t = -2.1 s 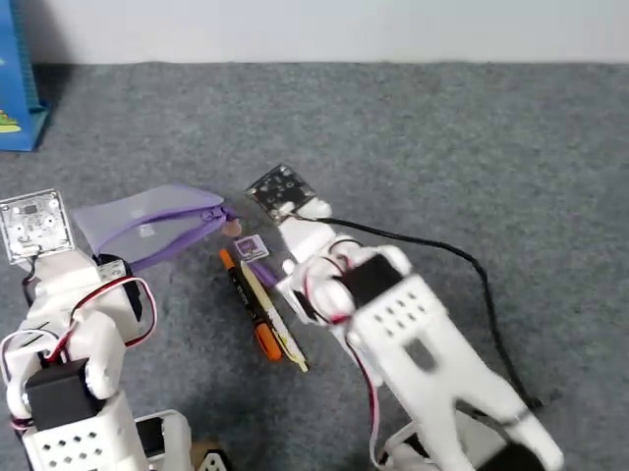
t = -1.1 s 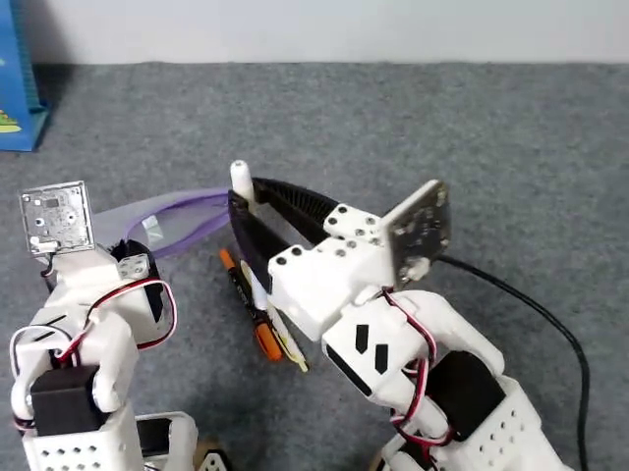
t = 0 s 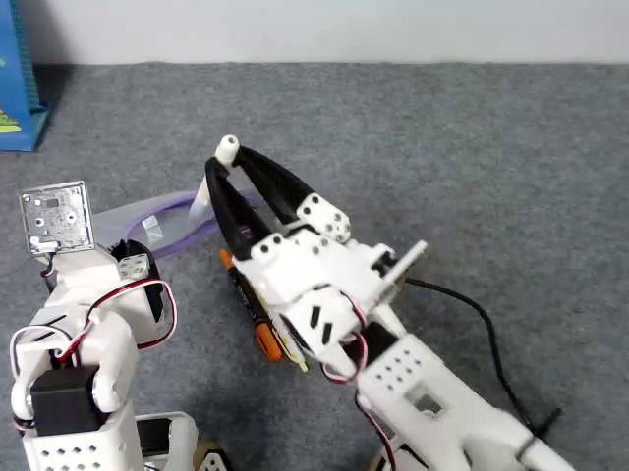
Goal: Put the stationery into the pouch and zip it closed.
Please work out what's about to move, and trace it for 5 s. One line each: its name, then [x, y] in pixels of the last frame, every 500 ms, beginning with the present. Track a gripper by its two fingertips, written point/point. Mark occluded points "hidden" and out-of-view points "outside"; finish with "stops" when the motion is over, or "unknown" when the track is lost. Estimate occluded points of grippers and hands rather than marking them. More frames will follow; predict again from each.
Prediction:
purple mesh zipper pouch: [162, 224] [162, 224] [157, 225] [149, 228] [146, 228] [151, 252] [156, 269] stops
white pastel pen: [210, 184] [193, 199] [156, 221] [135, 224] [131, 224] [127, 238] [128, 250] stops
orange and black marker: [251, 305] [251, 305] [251, 305] [251, 305] [251, 305] [252, 306] [260, 309] stops
left gripper: [117, 243]/[123, 245] [117, 243]/[123, 245] [107, 245]/[113, 246] [86, 249]/[93, 250] [82, 250]/[88, 251] [81, 250]/[88, 251] [81, 250]/[87, 251] [104, 258]/[113, 259] [149, 295]/[168, 302] [171, 315]/[199, 331] [177, 314]/[209, 336]
right gripper: [210, 162]/[238, 150] [213, 161]/[243, 146] [234, 201]/[275, 178] [264, 281]/[299, 262] [256, 303]/[283, 283] [245, 301]/[270, 284] [250, 299]/[270, 286] [279, 291]/[296, 281] [320, 283]/[333, 274] [340, 284]/[349, 277] [346, 288]/[355, 283]

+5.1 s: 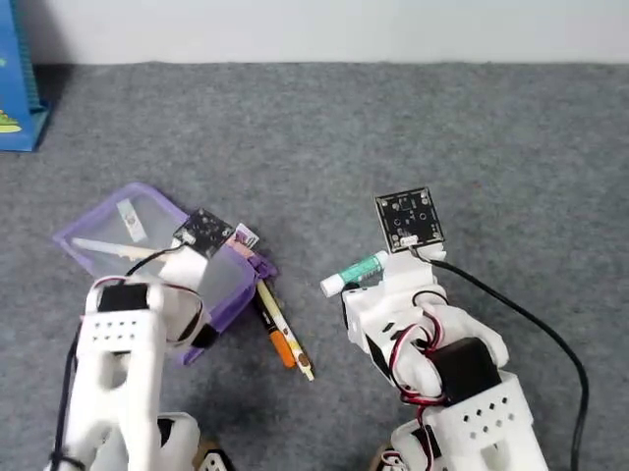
purple mesh zipper pouch: [157, 269] [140, 246] [125, 233] [128, 236] [130, 236] [130, 236] [130, 236] [130, 236] [124, 231] [115, 221] [105, 212]
white pastel pen: [130, 251] [114, 238] [103, 230] [103, 228] [104, 227] [104, 227] [104, 227] [104, 227] [100, 223] [92, 216] [85, 209]
left gripper: [178, 314]/[211, 338] [167, 288]/[192, 307] [163, 277]/[188, 295] [153, 251]/[180, 268] [135, 276]/[164, 294] [141, 282]/[170, 303] [141, 273]/[180, 303] [137, 266]/[180, 302] [131, 265]/[165, 294] [122, 263]/[144, 281] [113, 260]/[123, 268]
right gripper: [347, 289]/[356, 285] [347, 289]/[356, 285] [347, 289]/[356, 285] [340, 281]/[349, 275] [335, 270]/[344, 264] [335, 272]/[344, 267] [336, 280]/[345, 276] [337, 286]/[346, 281] stops

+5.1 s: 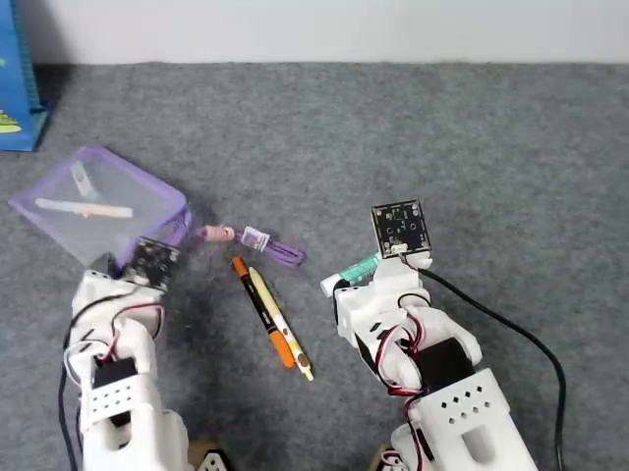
purple mesh zipper pouch: [103, 210] [113, 208] [137, 218] [136, 245] [124, 276] [126, 252] [153, 249] [153, 243] [153, 238] stops
white pastel pen: [84, 208] [103, 220] [139, 246] [137, 268] [123, 266] [128, 238] [147, 275] hidden hidden hidden hidden
left gripper: [111, 260]/[119, 266] [106, 249]/[114, 254] [117, 253]/[125, 258] [103, 274]/[110, 278] [82, 290]/[89, 294] [93, 278]/[101, 282] [113, 267]/[121, 271] [110, 264]/[118, 268] stops
right gripper: [337, 286]/[346, 281] [337, 286]/[346, 281] [339, 292]/[348, 287] [341, 297]/[350, 292] [341, 293]/[350, 288] [341, 293]/[350, 288] [346, 298]/[356, 293] [307, 305]/[322, 294] [270, 310]/[291, 294] [249, 309]/[274, 292] [255, 306]/[277, 292]

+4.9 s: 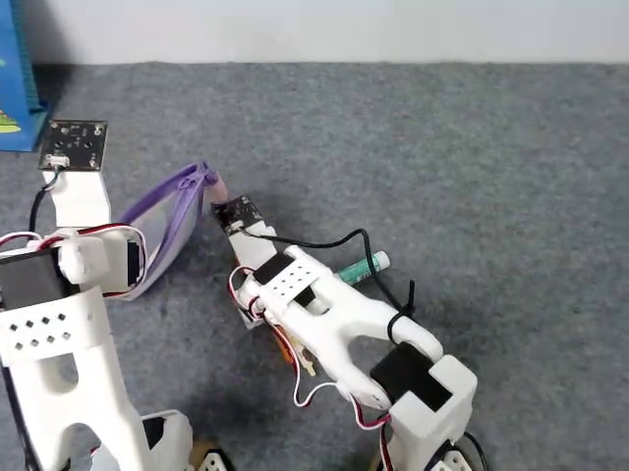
yellow patterned pen: [281, 320] [285, 326] [288, 333] hidden hidden [292, 358] [285, 364] [278, 369] [296, 358] [297, 324] [260, 235]
orange and black marker: [263, 312] [266, 322] [269, 333] [269, 333] [270, 335] [266, 349] [240, 359] [214, 370] stops
right gripper: [253, 303]/[274, 288] [265, 319]/[286, 304] [278, 335]/[298, 320] [258, 334]/[281, 317] [258, 333]/[279, 317] [259, 336]/[277, 323] [258, 336]/[273, 326] [258, 337]/[270, 329] [273, 323]/[285, 315] [275, 295]/[291, 286] [246, 218]/[267, 208]

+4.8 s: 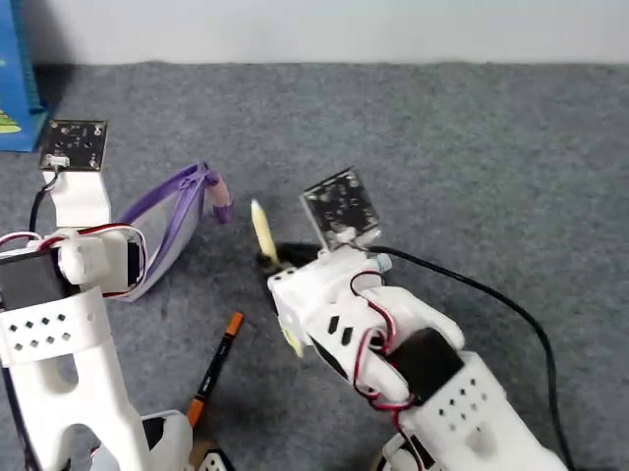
yellow patterned pen: [277, 278] [235, 172] [193, 181] [173, 191] hidden hidden hidden hidden hidden hidden hidden
orange and black marker: [214, 370] [214, 370] [214, 370] [214, 370] [214, 370] [214, 370] [214, 370] [214, 370] [212, 376] [242, 380] [261, 381]
right gripper: [259, 260]/[278, 248] [225, 156]/[250, 148] [182, 179]/[211, 165] [161, 185]/[183, 174] [186, 218]/[215, 204] [210, 251]/[247, 235] [232, 287]/[273, 269] [241, 328]/[277, 315] [222, 329]/[255, 318] [231, 325]/[243, 322] [248, 315]/[260, 312]

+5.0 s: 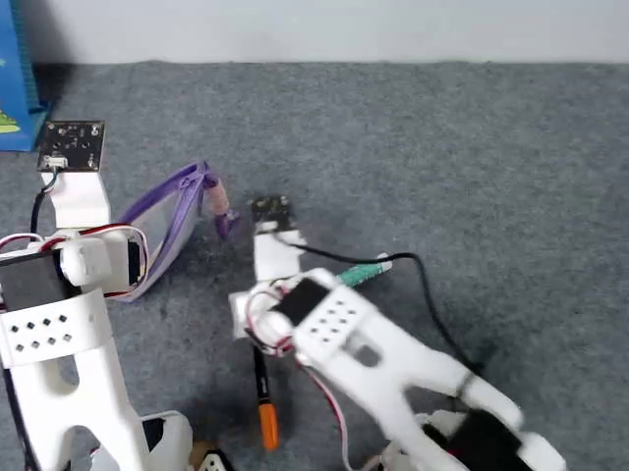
orange and black marker: [261, 381] [266, 305] [238, 260] [202, 224] [166, 187] [162, 207] [158, 227] [155, 238] stops
green and white glue stick: [357, 276] hidden hidden hidden [357, 276] hidden hidden hidden hidden [365, 276] [368, 251]
right gripper: [248, 315]/[260, 312] [254, 237]/[271, 230] [227, 205]/[245, 196] [191, 185]/[209, 173] [155, 165]/[173, 150] [218, 198]/[242, 186] [280, 230]/[311, 223] [326, 250]/[358, 247] [348, 250]/[372, 255] [371, 249]/[386, 263] [370, 226]/[385, 235]

